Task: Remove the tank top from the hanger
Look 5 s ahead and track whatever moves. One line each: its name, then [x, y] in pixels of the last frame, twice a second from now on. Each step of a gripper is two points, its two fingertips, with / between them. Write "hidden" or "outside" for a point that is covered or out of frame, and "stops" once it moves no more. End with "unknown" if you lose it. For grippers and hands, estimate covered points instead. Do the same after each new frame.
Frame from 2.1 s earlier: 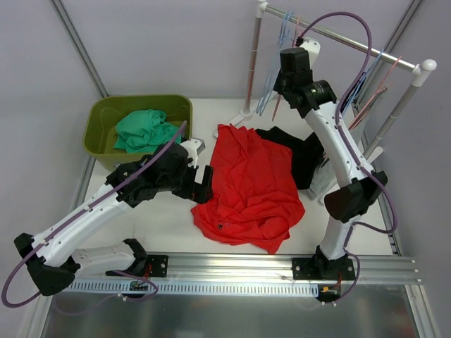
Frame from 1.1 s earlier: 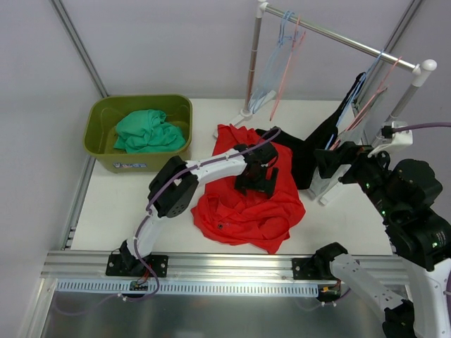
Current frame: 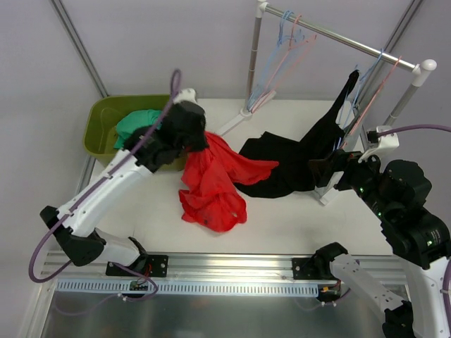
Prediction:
red tank top: [218, 180] [150, 113] [119, 107] [133, 117] [141, 127] [138, 127] stops
blue wire hanger: [351, 104] [351, 104] [351, 104] [351, 104] [351, 104] [351, 104] [351, 104] [353, 106] [352, 105] [350, 100] [342, 112]
robot's left gripper: [204, 139]/[205, 139] [121, 51]/[121, 50] [103, 43]/[103, 43] [155, 85]/[156, 85] [139, 141]/[139, 141] [119, 126]/[142, 111] [140, 149]/[164, 141] [144, 154]/[168, 146] [147, 154]/[170, 147] [148, 158]/[171, 150] [161, 144]/[184, 141]
robot's right gripper: [310, 160]/[339, 158] [308, 156]/[336, 154] [301, 155]/[327, 154] [285, 152]/[309, 152] [279, 150]/[303, 150] [329, 96]/[361, 103] [336, 100]/[355, 104] [343, 99]/[360, 103] [351, 106]/[360, 108] [349, 105]/[349, 105] [345, 109]/[345, 109]

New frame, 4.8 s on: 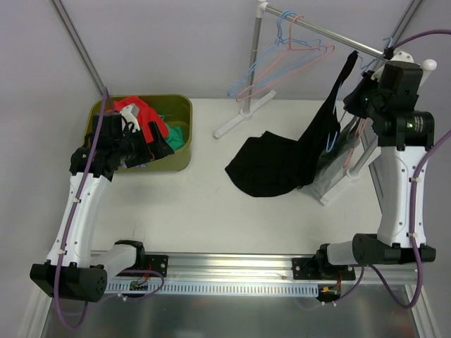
black tank top: [288, 152] [281, 161] [276, 172] [274, 172] [265, 170] [259, 177] [259, 189] [255, 192] stops
blue wire hanger: [350, 97] [332, 129] [315, 157] [312, 158] [293, 165] [289, 114] [306, 67] [339, 103] [333, 83] [304, 78] [301, 75]
robot's left gripper: [150, 158]/[173, 151] [192, 115]/[214, 122] [264, 108]/[278, 121] [277, 115]/[278, 115] [218, 99]/[219, 99] [211, 124]/[212, 124] [235, 198]/[235, 198] [218, 181]/[236, 186] [206, 178]/[226, 185] [199, 184]/[219, 192] [206, 178]/[228, 186]
robot's right gripper: [348, 99]/[348, 99] [329, 142]/[329, 142] [321, 177]/[321, 177] [314, 171]/[314, 171] [296, 181]/[296, 181] [297, 157]/[297, 157] [297, 87]/[297, 87] [330, 135]/[330, 135] [321, 91]/[321, 91] [301, 85]/[301, 85] [283, 83]/[294, 87]

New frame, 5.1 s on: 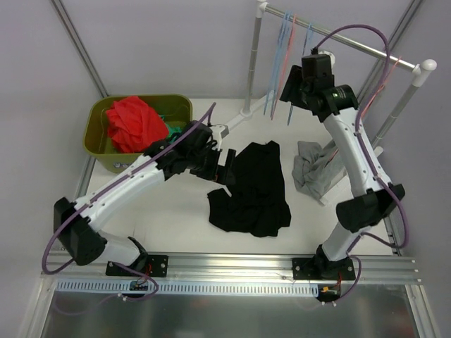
black tank top: [253, 193] [253, 193] [252, 196] [218, 133] [163, 94] [159, 132] [160, 131] [156, 130] stops
grey tank top: [323, 163] [323, 163] [323, 163] [323, 163] [323, 163] [323, 163] [323, 163] [323, 163] [324, 162] [325, 154] [312, 172]
pink wire hanger: [363, 115] [363, 115] [363, 115] [363, 115] [363, 115] [363, 115] [363, 115] [363, 115] [362, 115] [358, 113] [325, 159]
robot's left gripper: [213, 175]/[235, 182] [239, 183]/[259, 191] [256, 195]/[258, 196] [230, 148]/[231, 149] [146, 63]/[148, 63] [167, 154]/[168, 153] [157, 133]/[177, 126] [141, 110]/[167, 106] [149, 133]/[174, 131] [158, 129]/[180, 126] [220, 112]/[241, 123]
robot's right gripper: [286, 96]/[303, 101] [306, 134]/[331, 136] [294, 157]/[315, 155] [293, 155]/[314, 153] [293, 151]/[315, 149] [297, 154]/[320, 151] [300, 143]/[324, 143] [355, 109]/[385, 125] [367, 113]/[367, 113] [364, 107]/[364, 107] [324, 165]/[324, 165]

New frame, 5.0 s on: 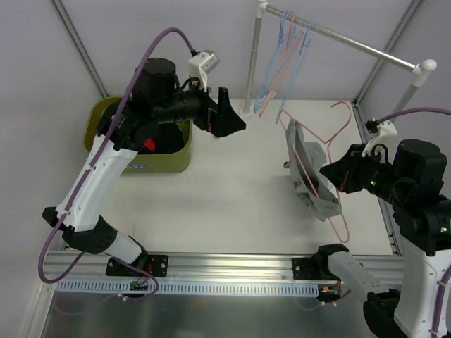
grey tank top: [311, 174] [300, 186] [294, 186] [289, 183] [284, 178] [273, 185] [270, 210] [262, 214] [261, 214] [260, 215] [259, 217]
pink wire hanger: [322, 163] [321, 171] [318, 170] [313, 167] [305, 169] [313, 139] [343, 96] [396, 114] [344, 114] [333, 81] [312, 82]
robot's left gripper: [226, 112]/[246, 124] [274, 127]/[284, 135] [261, 124]/[264, 126] [259, 126]/[260, 127] [238, 119]/[239, 120] [220, 119]/[221, 119] [264, 189]/[264, 189] [247, 188]/[248, 189] [239, 182]/[239, 183] [233, 188]/[234, 188] [228, 184]/[237, 189]
robot's right gripper: [322, 168]/[322, 168] [318, 177]/[318, 177] [315, 172]/[315, 172] [312, 169]/[312, 169] [310, 172]/[310, 172] [309, 178]/[309, 178] [330, 109]/[330, 109] [384, 135]/[384, 135] [340, 114]/[340, 114] [327, 83]/[327, 83] [309, 84]/[309, 84]

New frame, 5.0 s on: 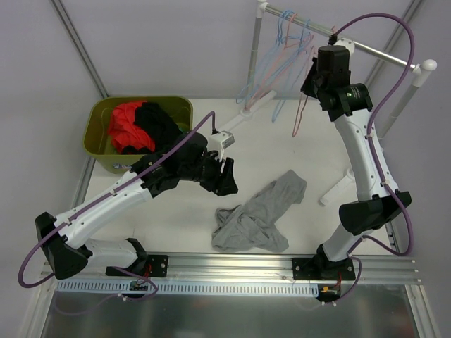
grey tank top: [259, 218] [259, 218] [259, 218] [259, 218] [250, 209] [206, 148] [146, 110] [142, 120] [161, 129] [161, 131] [157, 132]
pink wire hanger: [310, 82] [309, 82] [312, 76] [312, 81] [312, 82] [312, 83] [312, 80] [312, 76] stops
robot's left gripper: [228, 183]/[238, 189] [229, 178]/[249, 189] [245, 188]/[264, 202] [252, 208]/[268, 226] [252, 215]/[253, 215] [194, 97]/[196, 97] [109, 64]/[110, 63] [137, 76]/[138, 75] [171, 135]/[172, 135] [166, 139]/[170, 137] [131, 115]/[158, 105]
robot's right gripper: [309, 84]/[309, 84] [304, 80]/[310, 82] [317, 106]/[344, 117] [330, 149]/[357, 158] [324, 153]/[350, 162] [323, 154]/[349, 163] [322, 153]/[348, 162] [317, 150]/[342, 158] [316, 150]/[341, 158] [314, 152]/[340, 160] [311, 154]/[338, 159]

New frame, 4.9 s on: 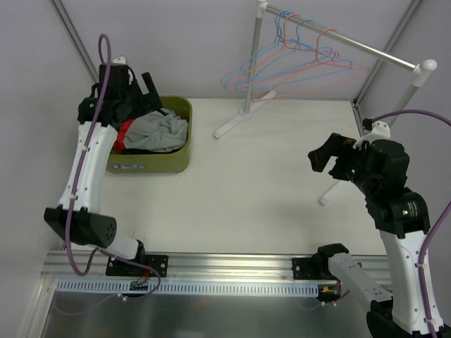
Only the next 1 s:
robot's left gripper: [135, 114]/[161, 104] [116, 189]/[144, 181] [109, 202]/[138, 195]
robot's right gripper: [310, 153]/[337, 159] [320, 185]/[350, 189] [335, 196]/[367, 199]

